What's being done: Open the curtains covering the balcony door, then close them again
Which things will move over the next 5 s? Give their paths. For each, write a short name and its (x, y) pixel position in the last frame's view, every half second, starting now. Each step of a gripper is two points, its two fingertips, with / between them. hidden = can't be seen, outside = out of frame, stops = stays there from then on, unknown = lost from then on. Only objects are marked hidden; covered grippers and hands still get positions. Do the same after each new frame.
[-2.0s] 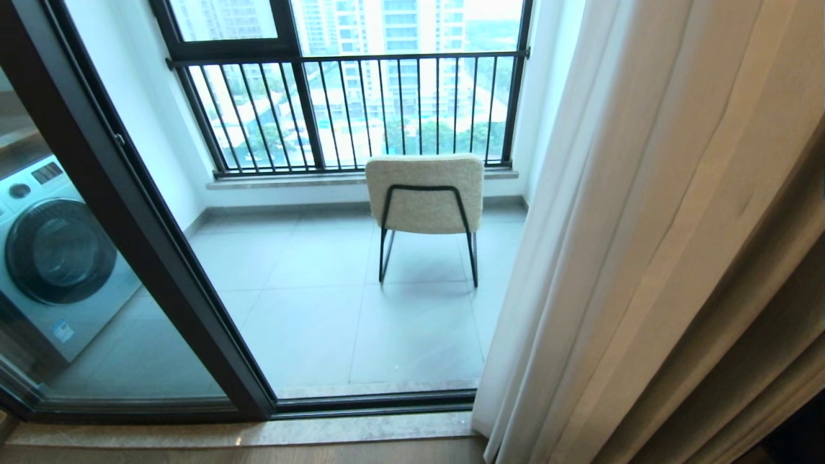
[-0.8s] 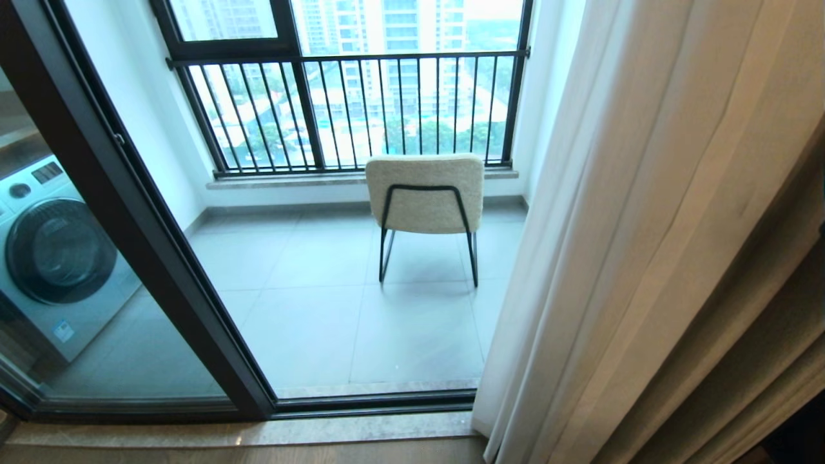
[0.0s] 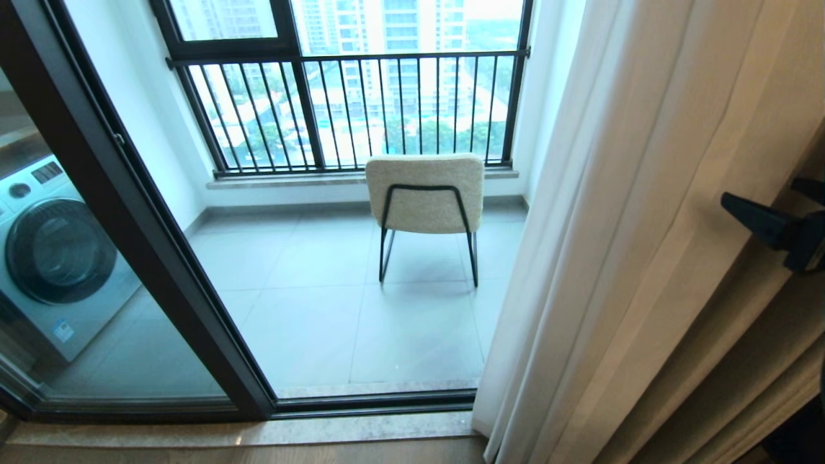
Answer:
robot's right gripper: (723, 187)/(797, 174) (690, 161)/(767, 148) (674, 156)/(750, 144) (689, 150)/(736, 143) (718, 151)/(721, 151) (734, 150)/(736, 150) (765, 146)/(768, 146) (782, 132)/(784, 131) (779, 154)/(782, 154) (774, 164)/(801, 159) (755, 166)/(822, 155)

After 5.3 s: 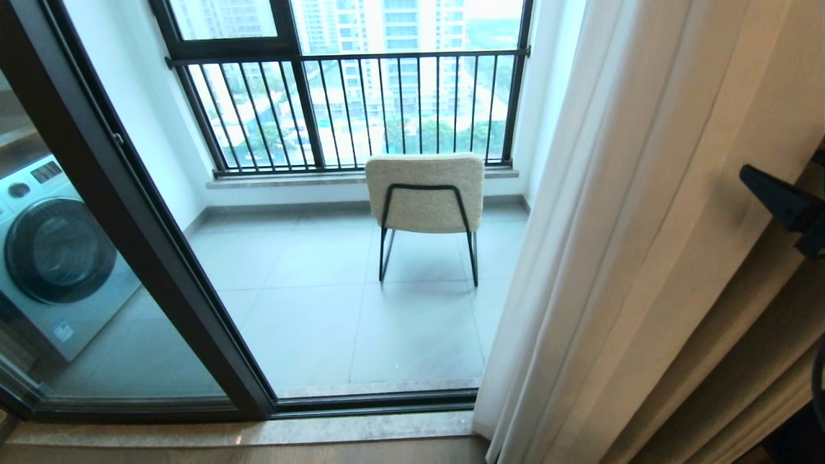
white sheer curtain: (644, 195) (643, 193) (643, 193) (639, 193) (634, 193) (625, 194) (617, 196) (616, 196) (623, 196) (632, 196) (639, 196)
robot's right gripper: (747, 157)/(824, 145) (740, 124)/outside (735, 119)/(815, 116) (726, 117)/(799, 117) (705, 113)/(771, 111) (691, 113)/(754, 108) (670, 111)/(732, 104) (658, 117)/(720, 106) (676, 114)/(704, 109) (703, 100)/(705, 100) (727, 63)/(730, 63)

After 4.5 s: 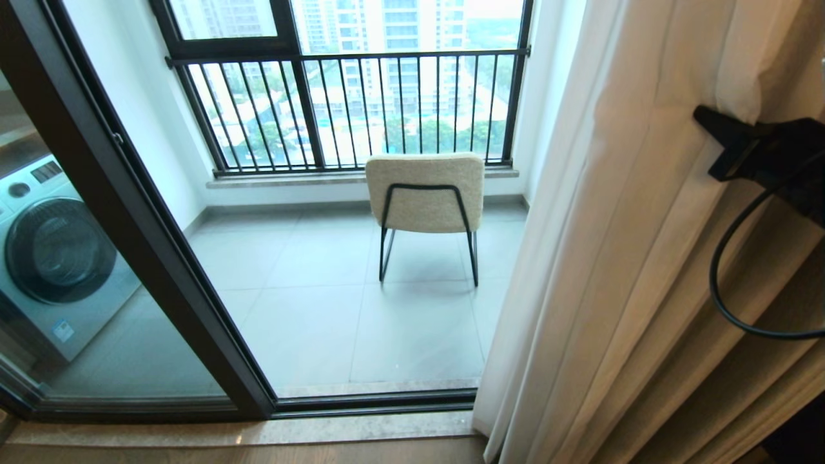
white sheer curtain: (632, 196) (639, 196) (644, 197) (646, 197) (647, 197) (647, 197) (651, 198) (664, 207) (679, 217) (683, 229) (687, 235)
robot's right gripper: (702, 101)/(704, 101) (726, 64)/(729, 64) (745, 49)/(748, 49) (754, 45)/(757, 45) (759, 47)/(762, 47) (758, 47)/(761, 47) (757, 50)/(760, 50) (754, 46)/(757, 46) (752, 45)/(755, 45) (745, 41)/(748, 41) (732, 28)/(735, 28)

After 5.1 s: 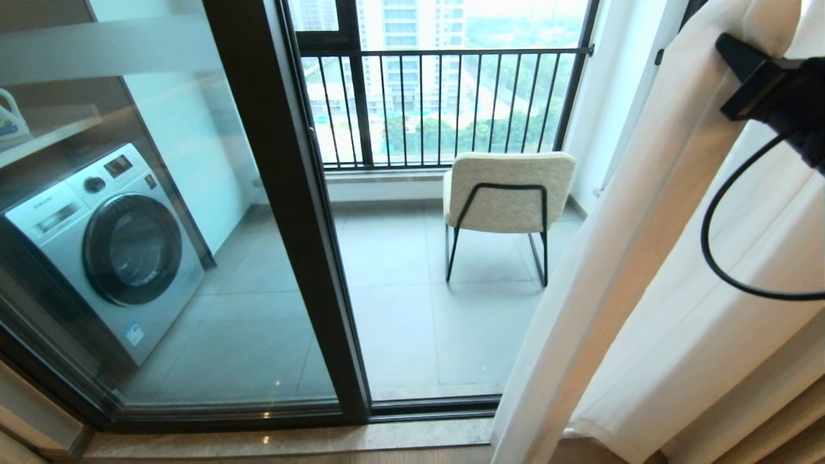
white sheer curtain: (687, 236) (686, 239) (692, 238) (700, 237) (698, 244) (696, 250) (698, 252) (704, 250) (701, 247) (697, 243) (690, 242)

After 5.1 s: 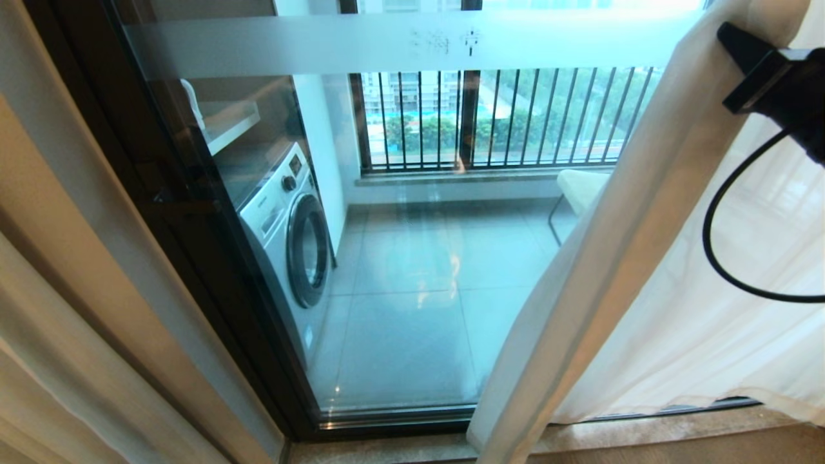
white sheer curtain: (688, 242) (690, 237) (688, 232) (668, 226) (647, 219) (626, 212) (605, 210) (582, 209) (557, 209) stops
robot's right gripper: (730, 17)/(733, 17) (733, 14)/(736, 14) (709, 4)/(712, 4) outside outside outside outside (337, 19)/(341, 18) (273, 46)/(277, 44) (241, 73)/(246, 71) (255, 61)/(260, 59)

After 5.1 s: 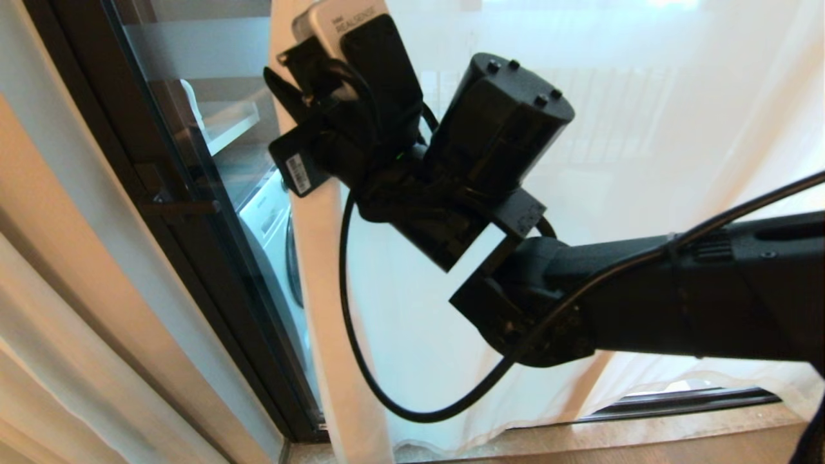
white sheer curtain: (553, 208) (588, 209) (623, 217) (665, 226) (686, 233) (699, 239) (708, 240) stops
robot's right gripper: (265, 57)/(269, 55) (371, 28)/(375, 26) (471, 59)/(474, 57) (554, 104)/(557, 102) (610, 124)/(613, 123) (648, 121)/(652, 121) (627, 127)/(674, 117) (625, 135)/(696, 118) (652, 165)/(739, 141) (691, 242)/(787, 211) (741, 301)/(810, 276)

